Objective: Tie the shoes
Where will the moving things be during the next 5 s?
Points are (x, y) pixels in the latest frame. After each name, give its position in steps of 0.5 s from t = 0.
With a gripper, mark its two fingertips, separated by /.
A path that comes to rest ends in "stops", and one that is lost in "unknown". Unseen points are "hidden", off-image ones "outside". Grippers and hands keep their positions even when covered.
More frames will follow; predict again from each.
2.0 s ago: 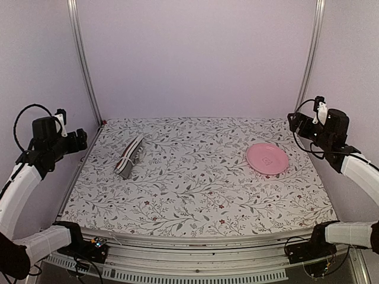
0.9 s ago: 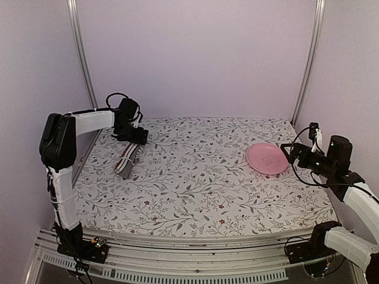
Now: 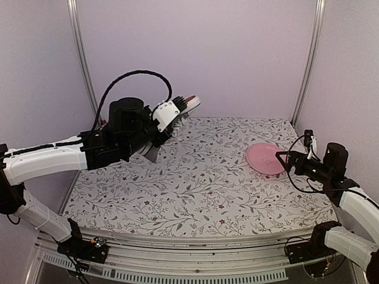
grey sneaker with white laces: (168, 129) (182, 135) (192, 142) (190, 150) (183, 141) (175, 148) (167, 156) stops
robot's left gripper: (169, 114)/(171, 117) (187, 119)/(189, 122) (194, 126)/(196, 128) (190, 134)/(192, 136) (178, 124)/(181, 125) (169, 124)/(172, 125) (157, 141)/(160, 142) (159, 143)/(162, 143) (158, 144)/(161, 145) (159, 143)/(162, 144) (160, 141)/(162, 141)
robot's right gripper: (277, 154)/(289, 156) (254, 149)/(260, 148) (204, 147)/(213, 150) (185, 154)/(194, 155) (191, 171)/(199, 172) (200, 164)/(209, 164) (177, 179)/(186, 178) (169, 180)/(178, 180) (169, 181)/(185, 178) (171, 175)/(187, 169) (179, 161)/(196, 153)

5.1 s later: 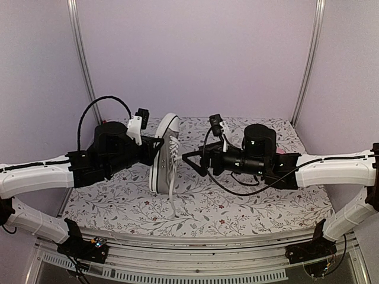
grey sneaker with white laces: (165, 155) (165, 154) (166, 154) (166, 154) (164, 152) (181, 153) (199, 170) (196, 193) (189, 193) (181, 194) (181, 194)
robot's left gripper: (160, 140)/(162, 141) (160, 139)/(162, 140) (161, 139)/(164, 140) (161, 139)/(163, 140) (159, 137)/(161, 137) (170, 136)/(172, 137) (205, 145)/(207, 146) (192, 178)/(194, 178) (168, 175)/(183, 175) (160, 165)/(178, 169) (232, 199)/(240, 209)
robot's right gripper: (184, 156)/(200, 149) (195, 164)/(208, 158) (173, 173)/(185, 164) (165, 179)/(175, 174) (177, 174)/(178, 174) (197, 169)/(198, 168) (225, 158)/(226, 158) (208, 190)/(208, 190) (195, 193)/(204, 189) (224, 175)/(241, 172) (252, 167)/(269, 172)

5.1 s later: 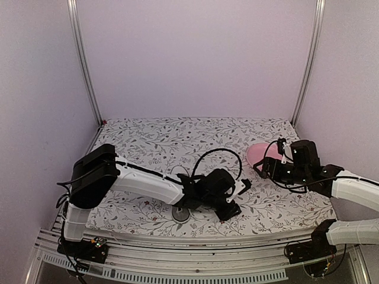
robot's left gripper: (233, 203)/(240, 212) (233, 206)/(237, 213) (231, 209)/(231, 210) (228, 196)/(228, 196) (229, 176)/(229, 177) (231, 175)/(231, 176) (224, 174)/(234, 181) (220, 186)/(221, 187) (184, 157)/(184, 157) (153, 167)/(153, 167) (155, 160)/(156, 160)
robot's right gripper: (254, 166)/(270, 171) (255, 170)/(271, 176) (255, 168)/(271, 175) (253, 173)/(264, 179) (238, 175)/(241, 179) (230, 169)/(231, 172) (230, 170)/(231, 170) (233, 159)/(233, 159) (215, 145)/(221, 148) (206, 216)/(213, 210) (195, 224)/(201, 216)

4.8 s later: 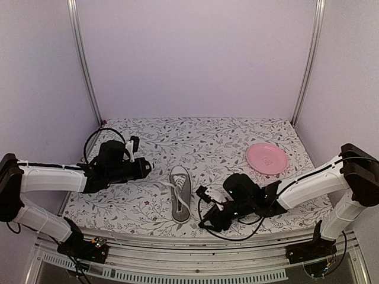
robot's left gripper: (153, 166)/(153, 166) (161, 161)/(162, 160) (147, 170)/(163, 167) (154, 174)/(157, 173) (149, 167)/(154, 162) (165, 192)/(173, 183) (174, 191)/(183, 180) (178, 185)/(187, 174) (181, 172)/(187, 166) (185, 158)/(187, 156) (189, 167)/(189, 167)
robot's right gripper: (199, 226)/(205, 218) (197, 222)/(201, 215) (201, 212)/(202, 212) (200, 209)/(201, 209) (200, 206)/(200, 206) (200, 203)/(201, 203) (203, 203)/(204, 202) (204, 202)/(204, 201) (205, 201)/(205, 200) (209, 191)/(209, 190) (202, 166)/(203, 166)

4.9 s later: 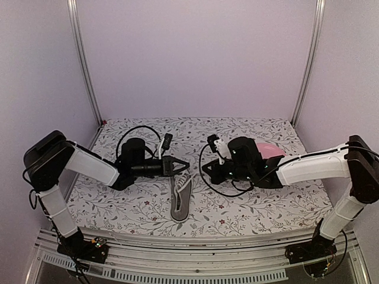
robot's left gripper: (188, 165)/(188, 165) (191, 168)/(191, 168) (191, 170)/(192, 171) (193, 167)/(194, 168) (193, 171)/(194, 171) (189, 178)/(189, 179) (185, 175)/(185, 175) (184, 173)/(184, 173) (184, 173)/(184, 173) (183, 174)/(183, 174) (181, 169)/(181, 169)
robot's right gripper: (204, 168)/(204, 167) (196, 165)/(197, 165) (197, 164)/(197, 164) (195, 164)/(195, 163) (193, 162)/(193, 162) (188, 157)/(189, 156) (201, 166)/(209, 163) (194, 182)/(200, 179) (189, 186)/(194, 183) (193, 187)/(193, 186) (187, 178)/(188, 178)

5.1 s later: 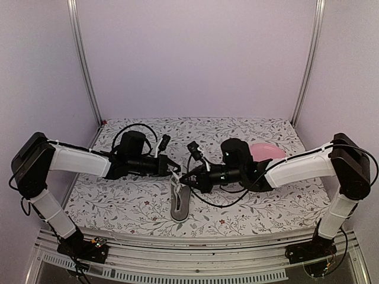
robot's left gripper: (181, 169)/(181, 169) (181, 167)/(181, 167) (178, 166)/(178, 166) (179, 168)/(179, 168) (181, 169)/(181, 169) (178, 170)/(178, 170) (178, 171)/(178, 171) (178, 171)/(178, 171) (179, 172)/(179, 172) (190, 183)/(193, 184) (172, 171)/(185, 176)
robot's right gripper: (182, 179)/(182, 179) (175, 180)/(175, 179) (180, 177)/(181, 177) (179, 176)/(180, 176) (168, 181)/(176, 177) (177, 184)/(186, 176) (194, 173)/(201, 168) (183, 174)/(188, 169) (180, 173)/(183, 170) (195, 176)/(196, 176) (203, 178)/(203, 178)

